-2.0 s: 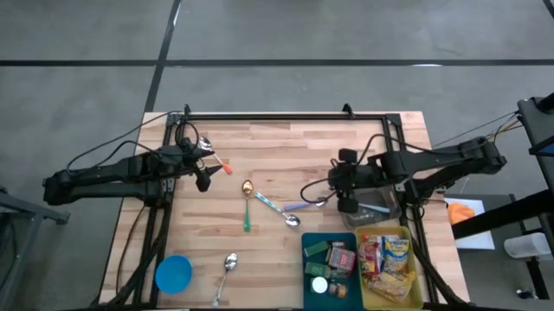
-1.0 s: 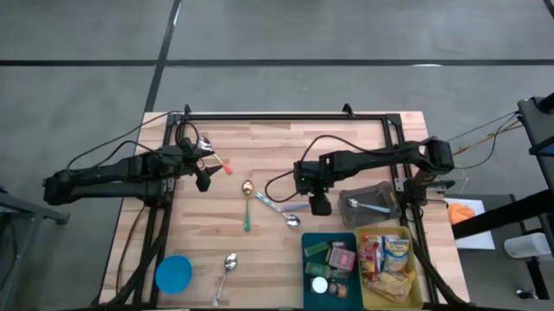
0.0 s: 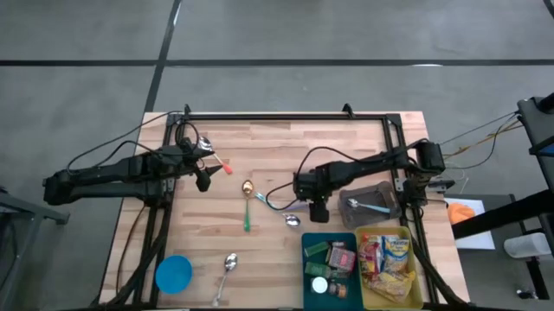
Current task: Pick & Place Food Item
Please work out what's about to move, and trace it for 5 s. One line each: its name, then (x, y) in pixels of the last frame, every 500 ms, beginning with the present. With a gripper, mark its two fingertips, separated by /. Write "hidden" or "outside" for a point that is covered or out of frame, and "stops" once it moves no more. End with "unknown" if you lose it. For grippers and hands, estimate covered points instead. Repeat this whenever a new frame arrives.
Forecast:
purple-handled spoon: (306, 205) (306, 205) (306, 205) (306, 204) (306, 203) (305, 203) (302, 199) (311, 197) (337, 200) (357, 204) (366, 207)
robot's right gripper: (311, 208)/(311, 199) (310, 209)/(309, 200) (311, 210)/(310, 201) (311, 207)/(311, 202) (311, 205)/(311, 204) (312, 205)/(312, 204) (308, 201)/(308, 200) (309, 192)/(309, 191) (339, 196)/(339, 195) (370, 205)/(370, 204) (374, 209)/(374, 208)

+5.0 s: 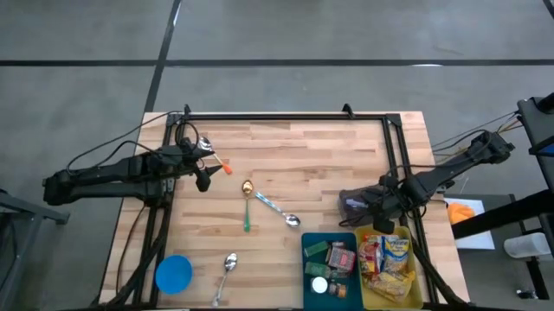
robot's right gripper: (374, 209)/(374, 208) (373, 210)/(374, 206) (372, 211)/(374, 204) (353, 195)/(356, 188) (324, 190)/(327, 183) (301, 206)/(304, 199) (281, 212)/(284, 205) (280, 216)/(284, 206) (281, 217)/(285, 207) (281, 215)/(285, 206) (283, 211)/(283, 210)

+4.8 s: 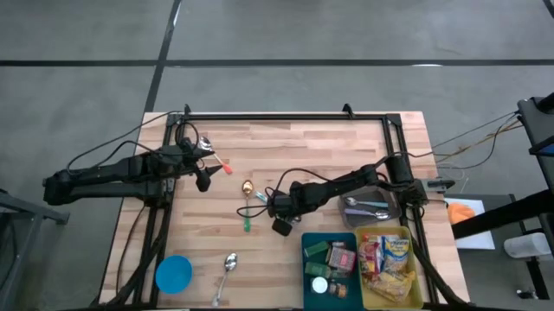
spoon with teal patterned handle: (280, 208) (279, 208) (279, 208) (282, 204) (317, 202) (348, 205) (366, 206) stops
robot's right gripper: (282, 212)/(284, 209) (282, 211)/(283, 210) (282, 211)/(282, 210) (286, 206)/(286, 205) (324, 203)/(324, 202) (360, 211)/(360, 210) (381, 206)/(382, 205) (380, 209)/(380, 208) (376, 205)/(376, 204) (375, 204)/(375, 203) (372, 208)/(374, 200)

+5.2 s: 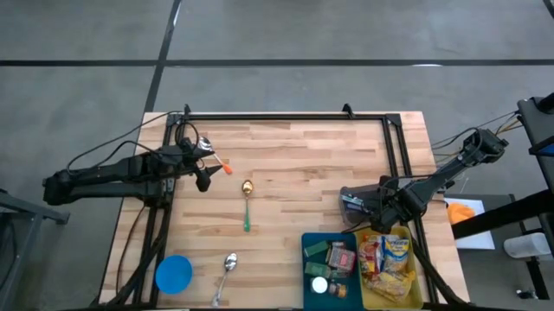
gold spoon with green handle: (247, 205) (247, 205) (247, 205) (247, 205) (247, 205) (247, 205) (247, 205) (247, 205) (249, 205) (253, 204) (266, 202)
robot's right gripper: (372, 208)/(373, 200) (359, 202)/(361, 194) (330, 185)/(335, 179) (303, 188)/(307, 182) (268, 194)/(274, 189) (243, 196)/(250, 192) (241, 198)/(249, 195) (244, 197)/(251, 195) (246, 197)/(253, 195) (251, 196)/(258, 195) (264, 196)/(271, 194)

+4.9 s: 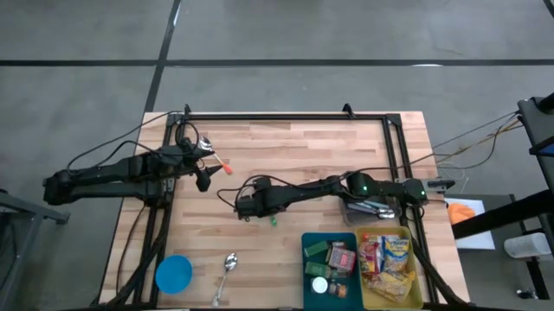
gold spoon with green handle: (266, 202) (267, 203) (267, 202) (267, 202) (270, 200) (284, 198) hidden hidden (371, 200) stops
robot's right gripper: (262, 196)/(269, 194) (261, 196)/(268, 193) (260, 193)/(265, 190) (263, 192)/(264, 191) (266, 191)/(267, 191) (279, 187)/(280, 187) (298, 196)/(298, 195) (342, 196)/(342, 195) (361, 200)/(361, 200) (370, 200)/(370, 200) (363, 204)/(363, 203)

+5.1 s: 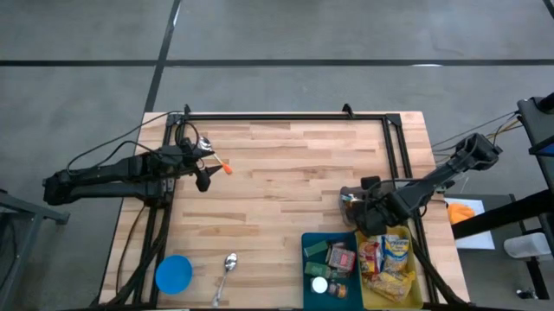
robot's right gripper: (362, 204)/(362, 203) (359, 204)/(359, 200) (359, 206)/(359, 198) (357, 204)/(357, 196) (323, 186)/(327, 179) (303, 179)/(306, 172) (302, 174)/(303, 167) (314, 169)/(315, 161) stops

